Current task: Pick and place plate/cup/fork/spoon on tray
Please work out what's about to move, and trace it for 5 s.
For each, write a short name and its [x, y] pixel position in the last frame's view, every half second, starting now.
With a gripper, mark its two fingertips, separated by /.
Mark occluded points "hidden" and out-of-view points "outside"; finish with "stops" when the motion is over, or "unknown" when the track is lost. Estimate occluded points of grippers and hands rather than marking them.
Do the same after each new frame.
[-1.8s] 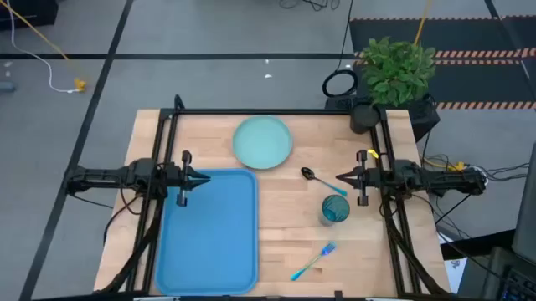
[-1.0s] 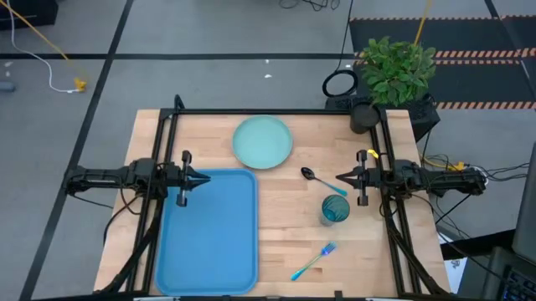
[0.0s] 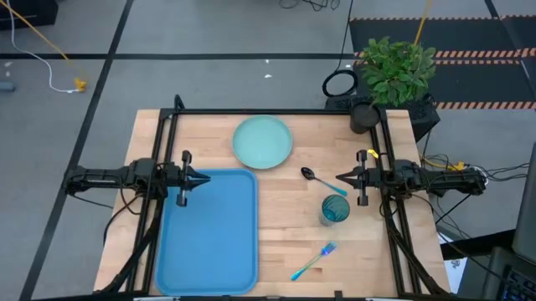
robot's left gripper: [210, 179]/[210, 181] [210, 179]/[210, 181] [210, 179]/[210, 181] [210, 179]/[210, 181] [210, 179]/[210, 181] [210, 179]/[210, 181] [210, 177]/[209, 180] [204, 168]/[204, 170] [223, 181]/[223, 184] [241, 199]/[240, 201] [241, 199]/[241, 201]
robot's right gripper: [336, 179]/[336, 179] [336, 179]/[336, 179] [336, 179]/[336, 179] [336, 177]/[336, 177] [340, 174]/[340, 174] [344, 178]/[344, 178] [337, 194]/[337, 192] [337, 218]/[337, 212] [336, 222]/[335, 213] [334, 223]/[334, 214] [332, 221]/[332, 219]

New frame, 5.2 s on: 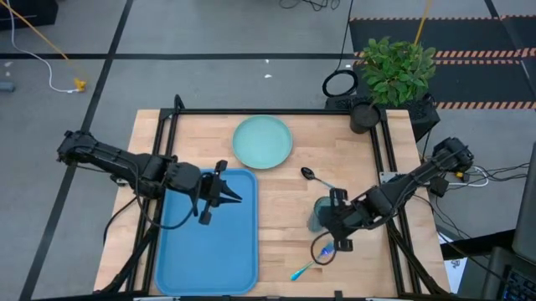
teal translucent cup: [322, 214] [308, 202] [295, 194] [292, 203] [293, 206] [294, 206] [292, 206] [291, 206] [281, 204] [260, 198] [239, 192]
robot's left gripper: [242, 198]/[241, 201] [258, 203]/[257, 206] [278, 209]/[272, 227] [291, 213]/[286, 224] [290, 209]/[286, 219] [290, 211]/[287, 218] [287, 217]/[286, 218] [286, 216]/[285, 217] [280, 214]/[279, 215] [252, 204]/[252, 205] [231, 205]/[231, 206]
robot's right gripper: [327, 224]/[327, 223] [315, 214]/[315, 214] [299, 214]/[299, 214] [295, 214]/[295, 214] [297, 219]/[297, 219] [298, 221]/[298, 220] [296, 223]/[296, 222] [292, 229]/[289, 219] [287, 230]/[285, 220] [307, 229]/[307, 217] [312, 225]/[313, 214]

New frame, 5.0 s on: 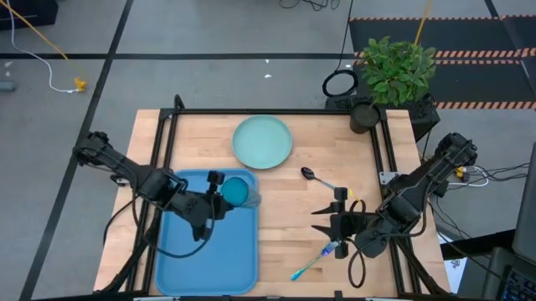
teal translucent cup: [240, 193] [231, 185] [232, 181] [235, 179] stops
mint green plate: [262, 141] [262, 141] [262, 141] [262, 141] [262, 141] [262, 141] [262, 141] [262, 141] [262, 141] [266, 140] [279, 131]
robot's left gripper: [233, 205]/[233, 206] [228, 195]/[228, 196] [232, 188]/[232, 188] [234, 187]/[234, 187] [235, 186]/[235, 187] [236, 178]/[235, 185] [231, 169]/[233, 178] [232, 163]/[233, 172] [230, 163]/[231, 171] [231, 163]/[232, 172] [239, 167]/[240, 176]
robot's right gripper: [312, 225]/[313, 214] [312, 225]/[313, 214] [312, 225]/[312, 214] [312, 225]/[312, 214] [312, 225]/[312, 214] [312, 225]/[312, 214] [298, 205]/[299, 195] [278, 173]/[279, 165] [267, 170]/[266, 162] [271, 166]/[270, 164] [276, 154]/[276, 154]

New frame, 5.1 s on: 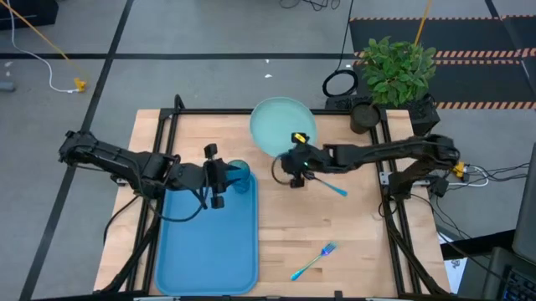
mint green plate: [283, 128] [291, 160] [287, 190] [282, 205] [277, 211] [270, 217] [255, 236] [227, 247] [223, 239] [219, 231] [216, 223]
robot's left gripper: [240, 168]/[241, 178] [249, 194]/[249, 206] [262, 216]/[259, 238] [265, 222]/[262, 238] [259, 230]/[257, 235] [251, 251]/[251, 251] [235, 270]/[234, 271] [215, 282]/[215, 282] [212, 268]/[212, 269] [214, 260]/[214, 261] [215, 253]/[215, 254]
robot's right gripper: [280, 157]/[280, 157] [295, 193]/[295, 193] [301, 228]/[301, 228] [298, 242]/[298, 242] [298, 243]/[297, 242] [294, 250]/[291, 243] [294, 253]/[289, 237] stops

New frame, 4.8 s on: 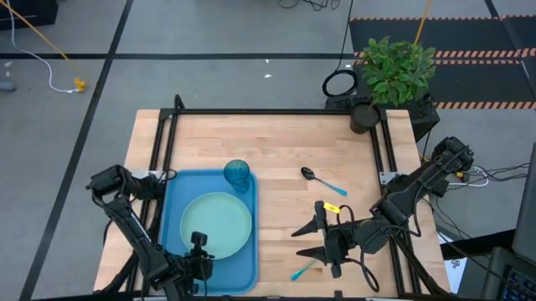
iridescent fork with teal handle: [314, 261] [314, 261] [314, 261] [314, 261] [314, 261] [314, 261] [309, 257] [299, 250] [284, 241] [270, 232] [267, 232]
robot's left gripper: [214, 256]/[214, 257] [216, 250]/[216, 254] [222, 247]/[222, 255] [238, 237]/[238, 245] [248, 235]/[247, 244] [249, 236]/[248, 244] [249, 236]/[248, 245] [253, 238]/[253, 246] [267, 235]/[266, 252] [271, 222]/[272, 235] [271, 228]/[271, 231]
robot's right gripper: [297, 253]/[292, 236] [297, 253]/[292, 236] [300, 250]/[296, 234] [309, 248]/[306, 234] [320, 258]/[317, 245] [320, 262]/[317, 252] [316, 257]/[316, 256] [302, 250]/[302, 250] [279, 235]/[279, 235] [273, 230]/[273, 229] [273, 228]/[273, 228]

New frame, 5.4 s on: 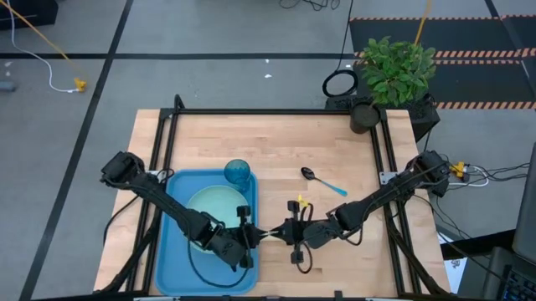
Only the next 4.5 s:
iridescent fork with teal handle: [266, 234] [241, 254] [220, 269] [215, 263] [211, 262] [206, 270] [207, 270] [211, 267] [214, 264] [216, 262]
robot's left gripper: [267, 233]/[267, 235] [238, 259]/[238, 260] [216, 268]/[215, 269] [213, 261]/[213, 263] [211, 258]/[211, 264] [196, 270]/[196, 272] [191, 274]/[191, 275] [200, 268]/[200, 269] [201, 264]/[201, 264] [189, 269]/[189, 270]
robot's right gripper: [271, 233]/[271, 230] [284, 242]/[283, 234] stops

